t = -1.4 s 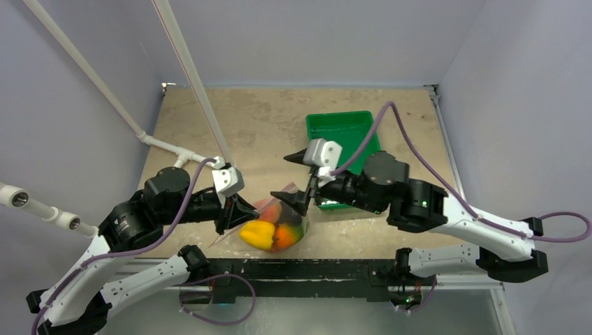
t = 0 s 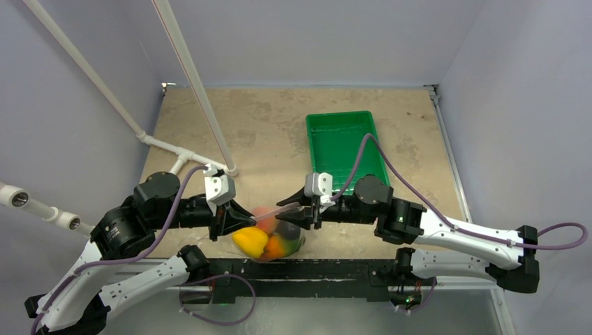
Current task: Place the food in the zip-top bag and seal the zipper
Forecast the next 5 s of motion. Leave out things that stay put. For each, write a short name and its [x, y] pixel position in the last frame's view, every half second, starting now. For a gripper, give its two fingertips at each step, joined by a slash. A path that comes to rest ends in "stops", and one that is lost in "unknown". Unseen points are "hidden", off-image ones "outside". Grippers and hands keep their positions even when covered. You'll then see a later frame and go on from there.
clear zip-top bag: [268, 233] [268, 227] [267, 220] [279, 201] [279, 197] [279, 188] [287, 162] [272, 162] [270, 182] [271, 195] [271, 205]
yellow bell pepper: [250, 242] [256, 237] [263, 232] [279, 213] [275, 211] [274, 200] [282, 171] [262, 163] [254, 186] [252, 201] [251, 210]
orange-green mango: [280, 246] [284, 236] [288, 227] [298, 211] hidden hidden [310, 174] [287, 180] [284, 197] [284, 210] [280, 220]
pink-red peach: [264, 220] [266, 215] [268, 210] [281, 192] hidden hidden [296, 146] [281, 152] [272, 172] [271, 185] [271, 194]
dark purple fruit: [289, 230] hidden hidden hidden hidden hidden hidden [296, 170] [295, 182] [294, 193] [293, 203]
robot's left gripper: [256, 221]/[256, 222] [256, 219]/[256, 220] [266, 207]/[267, 208] [267, 202]/[268, 202] [260, 206]/[260, 207] [252, 207]/[253, 207] [248, 202]/[250, 205] [228, 180]/[239, 190] [232, 171]/[243, 185] [244, 173]/[255, 193] [260, 191]/[264, 201]
robot's right gripper: [276, 215]/[277, 205] [273, 201]/[273, 201] [273, 183]/[273, 183] [292, 159]/[292, 159] [287, 155]/[287, 155] [293, 142]/[293, 142] [305, 129]/[305, 129] [291, 132]/[291, 132] [275, 153]/[275, 153] [271, 175]/[271, 175] [273, 182]/[273, 182]

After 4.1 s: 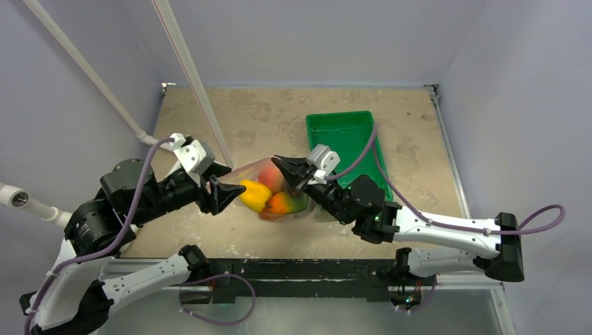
clear zip-top bag: [271, 188] [271, 198] [271, 208] [272, 206] [275, 187] [275, 166] [271, 147] [280, 160] [280, 175] [281, 182] [281, 182]
yellow bell pepper: [253, 194] [252, 204] [250, 213] [251, 210] [256, 192] [263, 168] [264, 151] [269, 169] [268, 188] [270, 201] [270, 201]
orange-green mango: [286, 203] [283, 213] [280, 223] [279, 221] [280, 198] [282, 169] [279, 148] [286, 160] hidden hidden hidden
pink-red peach: [271, 179] [271, 187] [271, 196] [272, 196] [268, 185] hidden hidden hidden hidden hidden [278, 180]
dark purple fruit: [294, 186] [293, 196] [293, 205] [292, 202] [291, 179] [291, 152] [281, 126] hidden [300, 180] stops
robot's left gripper: [234, 172]/[245, 187] [249, 177]/[259, 198] [263, 195]/[264, 198] [272, 194]/[272, 194] [278, 166]/[278, 166] [285, 139]/[285, 139] [282, 107]/[282, 107] [296, 153]/[296, 153] [293, 189]/[293, 189] [291, 192]/[300, 198] [288, 182]/[307, 194]
robot's right gripper: [274, 157]/[274, 157] [270, 179]/[270, 179] [274, 182]/[274, 182] [279, 180]/[280, 179] [295, 173]/[308, 158] [308, 174]/[321, 162] [313, 171]/[327, 160] [310, 174]/[324, 164] [315, 178]/[329, 170] [322, 179]/[338, 175] [319, 181]/[339, 180]

